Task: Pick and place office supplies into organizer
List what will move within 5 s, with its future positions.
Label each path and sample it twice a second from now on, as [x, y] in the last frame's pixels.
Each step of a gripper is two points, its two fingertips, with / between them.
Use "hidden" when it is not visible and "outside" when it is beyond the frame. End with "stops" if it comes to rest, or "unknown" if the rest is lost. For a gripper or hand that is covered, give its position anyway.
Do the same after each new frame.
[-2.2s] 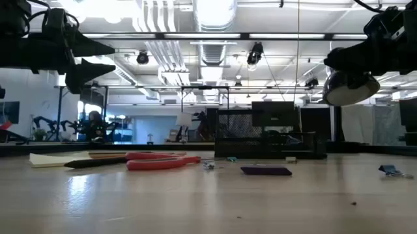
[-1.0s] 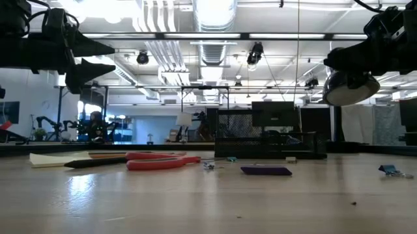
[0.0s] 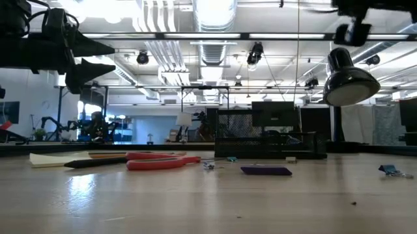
large blue binder clip: [394, 171] [394, 171] [394, 171] [395, 172] [394, 168] [386, 153] hidden hidden hidden hidden hidden
robot's left gripper: [116, 74]/[116, 60] [116, 74]/[116, 60] [116, 74]/[116, 60] [116, 74]/[116, 60] [116, 74]/[116, 60] [116, 74]/[116, 60] [116, 74]/[116, 60] [116, 71]/[116, 57] [115, 65]/[117, 48] [57, 104]/[56, 86] [43, 127]/[45, 112]
robot's right gripper: outside/[323, 1] outside [353, 132]/[385, 135] [371, 175]/[396, 170] [387, 184]/[397, 181] [344, 109]/[350, 110] [304, 103]/[308, 103] [285, 120]/[300, 122] [237, 70]/[250, 78] [179, 69]/[193, 86] [159, 78]/[172, 95]

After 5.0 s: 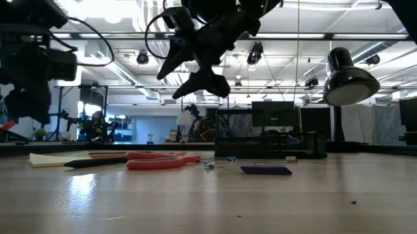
yellow sticky note pad: [60, 160] [60, 160] [73, 160] [95, 160] [111, 161] [119, 161] [125, 161] [126, 161] stops
red-handled scissors: [166, 161] [166, 161] [167, 160] [171, 160] [179, 161] [181, 158] [191, 159] [223, 164] [238, 166] stops
black pen: [97, 162] [97, 162] [110, 163] [132, 164] [152, 165] [158, 165] [163, 164] [166, 163] [167, 163] [170, 163] [177, 164]
purple eraser: [266, 170] [266, 170] [266, 170] [266, 170] [266, 170] [266, 170] [266, 170] [282, 170] [293, 170] stops
orange pencil: [134, 155] [134, 155] [132, 155] [130, 155] [127, 155] [124, 155] [122, 155] [122, 155] [124, 154] stops
small blue binder clip: [209, 166] [209, 166] [209, 166] [209, 166] [210, 166] [213, 165] [221, 165] hidden hidden hidden hidden
robot's left gripper: [43, 127]/[45, 112] [33, 153]/[35, 146] [41, 159]/[42, 157] [57, 180]/[57, 180] [76, 180]/[76, 180] [82, 184]/[82, 184] [82, 189]/[82, 189] [81, 188]/[81, 188] [86, 186]/[86, 186] [91, 182]/[91, 182] [92, 181]/[92, 181]
robot's right gripper: [159, 78]/[172, 95] [160, 77]/[172, 93] [130, 94]/[138, 108] [131, 105]/[140, 120] [148, 132]/[150, 132] [157, 149]/[151, 143] [167, 147]/[168, 139] [204, 133]/[201, 128] [149, 130]/[147, 123] [148, 156]/[148, 145] [148, 167]/[147, 154]

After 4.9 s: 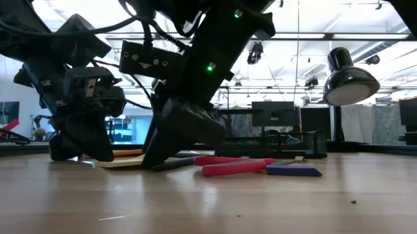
yellow sticky note pad: [128, 161] [130, 162] [131, 152] [139, 136] [141, 157] [141, 158] [142, 158] [148, 158] [150, 158] [151, 157] [152, 156]
red-handled scissors: [238, 166] [238, 166] [238, 166] [230, 162] stops
small beige binder clip: [299, 159] [299, 159] [300, 159] [321, 161] stops
robot's left gripper: [92, 181]/[92, 181] [96, 176]/[96, 176] [99, 172]/[99, 172] [100, 171]/[100, 171] [100, 172]/[100, 172] [113, 152]/[113, 152] [114, 158]/[114, 158] [115, 169]/[116, 169] [119, 166]/[119, 166] stops
robot's right gripper: [147, 165]/[147, 152] [150, 167]/[149, 156] [152, 155]/[152, 155] [147, 142]/[148, 136] [147, 137]/[151, 126] [165, 149]/[173, 148] [163, 138]/[172, 139] [163, 147]/[169, 149] [160, 151]/[166, 151] [164, 161]/[168, 162] [154, 158]/[157, 159]

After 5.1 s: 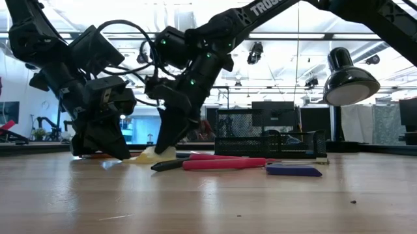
yellow sticky note pad: [152, 155] [186, 124] [219, 93] [276, 85] [320, 89] [351, 102] [363, 128] [356, 154] stops
robot's left gripper: [121, 165]/[121, 165] [117, 138]/[117, 138] [104, 124]/[104, 124] [100, 129]/[100, 129] [100, 131]/[100, 131] [100, 139]/[100, 139] [101, 145]/[101, 145] [108, 140]/[108, 140] stops
robot's right gripper: [150, 153]/[153, 154] [154, 131]/[155, 132] [213, 85]/[215, 85] [272, 59]/[275, 59] [328, 78]/[331, 78] [366, 85]/[369, 84] [359, 99]/[367, 97] [317, 81]/[326, 80] [307, 117]/[307, 117] [313, 145]/[308, 145] [307, 152]/[304, 151]

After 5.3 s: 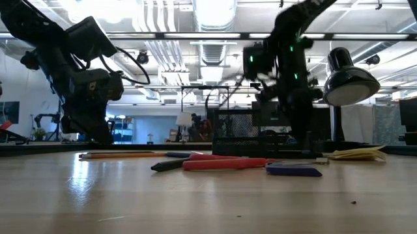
yellow sticky note pad: [356, 154] [356, 154] [367, 154] stops
black mesh desk organizer: [265, 136] [265, 136] [277, 136] [281, 136] [281, 136] [280, 136] [263, 135] [213, 104] [172, 54] [177, 16] [194, 73]
robot's left gripper: [107, 142]/[107, 142] [106, 144]/[106, 144] [106, 144]/[106, 144] [107, 144]/[107, 144] [107, 144]/[107, 144] [106, 145]/[106, 145] [101, 148]/[101, 148] [93, 141]/[93, 141] [69, 132]/[69, 132] [89, 99]/[89, 99] [91, 106]/[91, 106]
robot's right gripper: [299, 139]/[297, 138] [296, 141]/[292, 139] [314, 155]/[309, 153] [306, 144]/[303, 143] [264, 90]/[262, 90] [252, 114]/[250, 114] [250, 137]/[251, 137] [201, 74]/[201, 75] [190, 18]/[190, 18] [217, 12]/[217, 12] [192, 56]/[192, 56]

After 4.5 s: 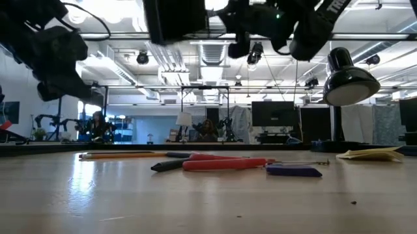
large blue binder clip: hidden [140, 185] [68, 231] stops
black mesh desk organizer: [177, 16] [194, 73] [244, 129] [253, 137] [253, 137] [251, 137] [247, 136] [245, 136] [245, 136] [248, 136] [250, 136]
orange pencil: [124, 155] [124, 155] [124, 155] [124, 155] [124, 155] [121, 155] [115, 155] stops
robot's left gripper: [89, 99]/[89, 99] [91, 106]/[91, 106] [99, 107]/[99, 107] [102, 108]/[102, 108] [108, 105]/[108, 105] [108, 104]/[108, 104] [107, 105]/[107, 105] [105, 106]/[105, 106] [104, 106]/[104, 106] [103, 111]/[103, 111] [107, 107]/[107, 107]
robot's right gripper: [217, 12]/[217, 12] [192, 56]/[192, 56] [226, 103]/[226, 103] [220, 95]/[227, 96] [251, 107]/[252, 107] [235, 126]/[236, 126] [263, 97]/[263, 97] [281, 98]/[283, 98] [283, 141]/[284, 141] [277, 132]/[278, 132] [355, 95]/[360, 92]

